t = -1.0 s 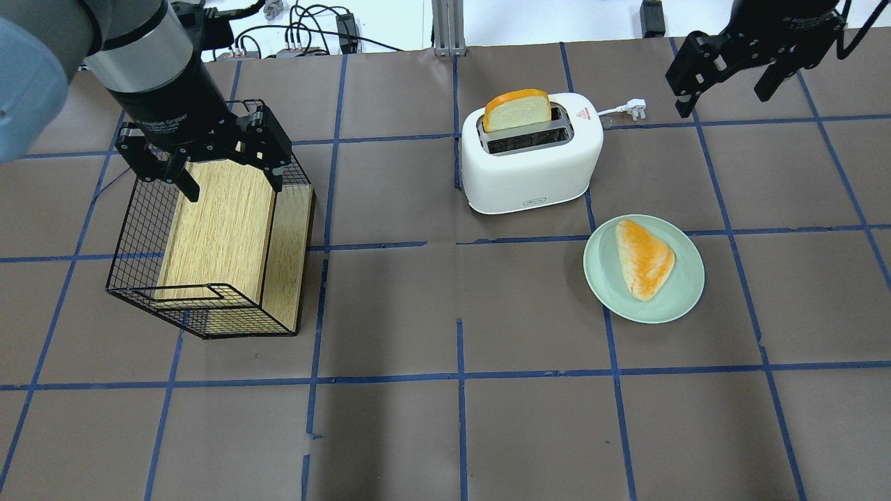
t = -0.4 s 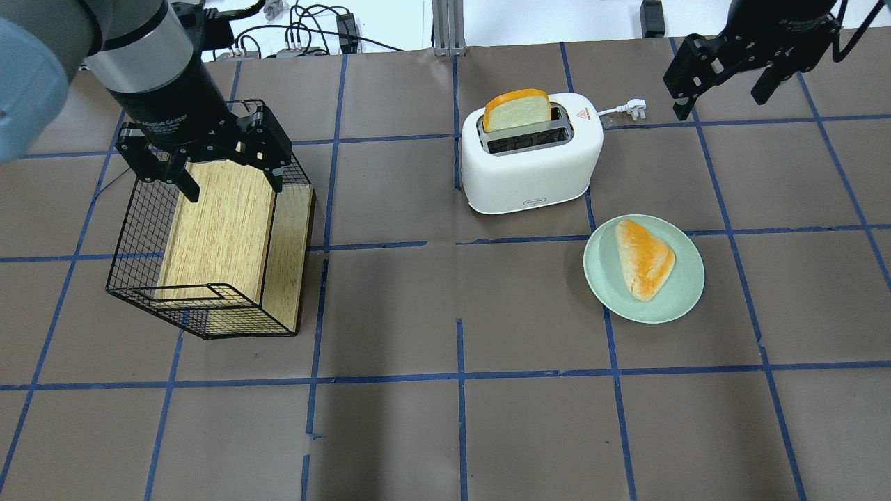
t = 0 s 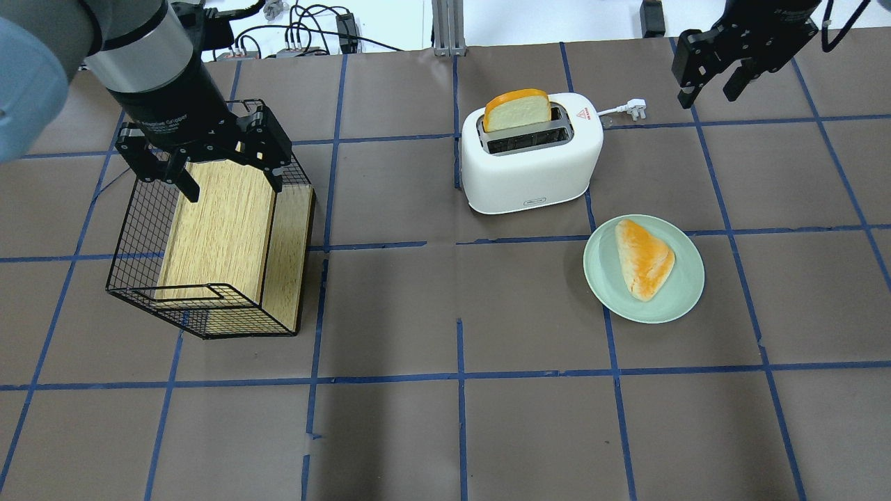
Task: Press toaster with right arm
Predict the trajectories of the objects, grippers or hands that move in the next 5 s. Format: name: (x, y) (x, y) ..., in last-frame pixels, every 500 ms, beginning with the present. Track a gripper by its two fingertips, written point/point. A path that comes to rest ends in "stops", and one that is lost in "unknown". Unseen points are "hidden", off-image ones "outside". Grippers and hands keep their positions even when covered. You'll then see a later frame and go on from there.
right gripper: (685, 106)/(729, 99) (664, 96)/(675, 95) (635, 105)/(641, 106) (623, 115)/(629, 116) (616, 123)/(621, 125) (613, 125)/(619, 126) (609, 122)/(614, 124) (606, 127)/(611, 128) (605, 135)/(611, 136) (610, 133)/(616, 135) (615, 126)/(628, 124)

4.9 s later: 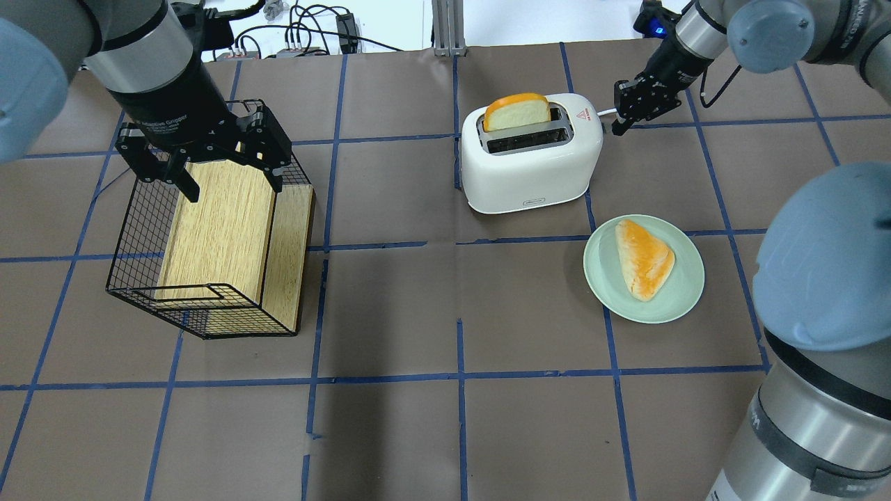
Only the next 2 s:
right gripper: (614, 132)/(620, 134) (618, 99)/(661, 88) (644, 75)/(709, 59) (663, 129)/(738, 110) (665, 153)/(742, 135)

